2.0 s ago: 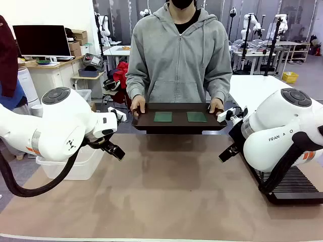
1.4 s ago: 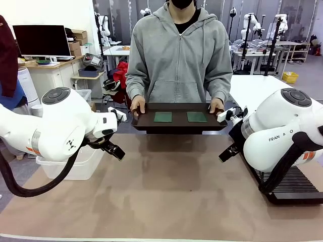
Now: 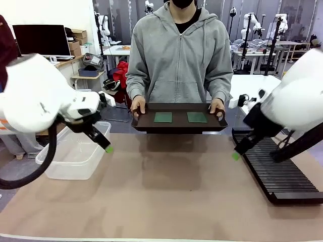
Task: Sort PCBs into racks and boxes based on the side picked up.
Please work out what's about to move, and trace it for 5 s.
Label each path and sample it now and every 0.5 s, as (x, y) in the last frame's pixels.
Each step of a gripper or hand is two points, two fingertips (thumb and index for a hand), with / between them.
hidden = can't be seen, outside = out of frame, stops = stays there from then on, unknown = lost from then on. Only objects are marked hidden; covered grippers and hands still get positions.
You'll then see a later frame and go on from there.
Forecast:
robot's left gripper: (111, 153)/(99, 142) (93, 119)/(83, 108) (83, 111)/(72, 100) (84, 110)/(73, 100) (77, 96)/(68, 87) (61, 87)/(55, 75) (60, 86)/(53, 73) (60, 87)/(54, 74) (60, 87)/(54, 74) (51, 80)/(48, 68) (42, 73)/(40, 62)
robot's right gripper: (246, 149)/(233, 159) (273, 123)/(261, 131) (293, 108)/(280, 114) (291, 111)/(277, 118) (312, 91)/(300, 98) outside/(317, 79) outside/(319, 77) outside outside stops

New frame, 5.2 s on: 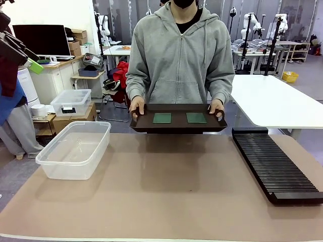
green circuit board: (162, 118) (162, 118) (159, 120) (156, 116) (151, 101) (142, 88) (123, 82) (122, 88) (124, 93) stops
green circuit board: (196, 117) (196, 118) (193, 119) (192, 117) (194, 115) (197, 113) (200, 112) (198, 113) (197, 116) stops
hand on the left: (142, 114)/(136, 117) (144, 112)/(136, 116) (157, 106)/(137, 113) (162, 113)/(144, 117) (155, 99)/(144, 104) (145, 86)/(139, 91) (126, 80)/(121, 86) (125, 84)/(124, 91) (125, 89)/(129, 96) stops
hand on the right: (211, 113)/(218, 115) (210, 113)/(217, 116) (207, 113)/(214, 116) (206, 111)/(213, 114) (208, 110)/(215, 112) (210, 109)/(218, 111) (212, 107)/(220, 109) (210, 108)/(219, 109) (210, 110)/(218, 112) stops

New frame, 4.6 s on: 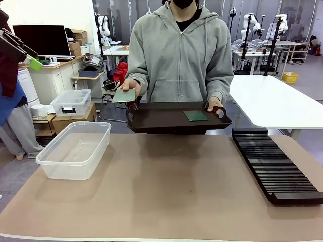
robot's left gripper: (40, 68)/(36, 57) (41, 69)/(37, 60) (56, 85)/(48, 88) (77, 81)/(68, 94) (79, 80)/(71, 94) (84, 84)/(77, 100) (99, 84)/(97, 105) (108, 83)/(107, 105) (107, 83)/(107, 105) (112, 86)/(113, 107) (115, 90)/(117, 102)

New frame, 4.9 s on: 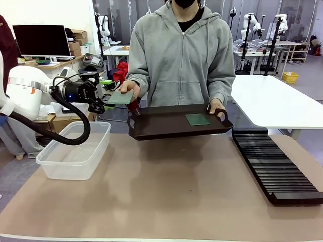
hand on the left: (123, 92)/(127, 98) (122, 91)/(127, 97) (122, 90)/(126, 96) (121, 89)/(126, 96) (121, 90)/(126, 96) (122, 91)/(126, 97) (122, 91)/(126, 97) (122, 91)/(126, 97) (127, 96)/(126, 106) (136, 106)/(128, 117) (138, 109)/(131, 114)
robot's left gripper: (113, 85)/(116, 105) (114, 90)/(116, 102) (117, 94)/(117, 96) (116, 97)/(117, 98) stops

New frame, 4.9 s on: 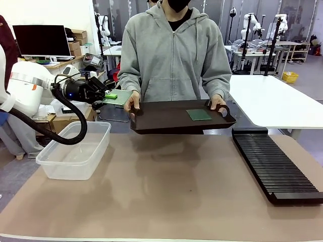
green circuit board: (118, 97) (117, 97) (116, 98) (114, 102) (93, 106) (87, 120) (83, 134) (82, 143) (84, 144) (87, 145) (88, 147)
hand on the left: (137, 108)/(130, 113) (140, 110)/(134, 115) (142, 111)/(136, 115) stops
robot's left gripper: (117, 98)/(117, 99) (117, 98)/(117, 99) (117, 98)/(117, 99) (113, 103)/(113, 104) (94, 106)/(94, 106) (82, 121)/(82, 121) (79, 142)/(78, 142) (80, 143)/(80, 143) (84, 146)/(84, 146) (87, 146)/(87, 146) (88, 149)/(87, 149)

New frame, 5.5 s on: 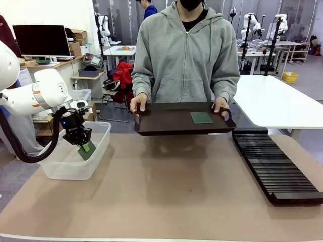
green circuit board: (87, 149) (87, 156) stops
green circuit board: (202, 117) (201, 118) (201, 118) (201, 118) (201, 118) (201, 118) (201, 118) (201, 118) (199, 118) (196, 116) (188, 116)
dark brown tray: (184, 118) (184, 119) (184, 119) (184, 119) (184, 119) (184, 119) (184, 119) (184, 119) (182, 119) (179, 118) (177, 118)
hand on the left: (142, 110)/(136, 115) (142, 111)/(136, 116) (142, 111)/(136, 116) (142, 112)/(136, 116) (142, 112)/(136, 116) (142, 111)/(136, 116) (142, 111)/(136, 116) (141, 112)/(135, 116) (164, 111)/(155, 116) (202, 110)/(188, 114) (186, 110)/(176, 113)
robot's left gripper: (88, 151)/(84, 152) (89, 146)/(76, 148) (84, 137)/(67, 138) (84, 137)/(66, 137) (84, 136)/(66, 137) (81, 121)/(66, 121) (58, 96)/(52, 94) (52, 80)/(51, 77) (55, 79)/(55, 76) (55, 77)/(55, 75) (56, 73)/(56, 70)

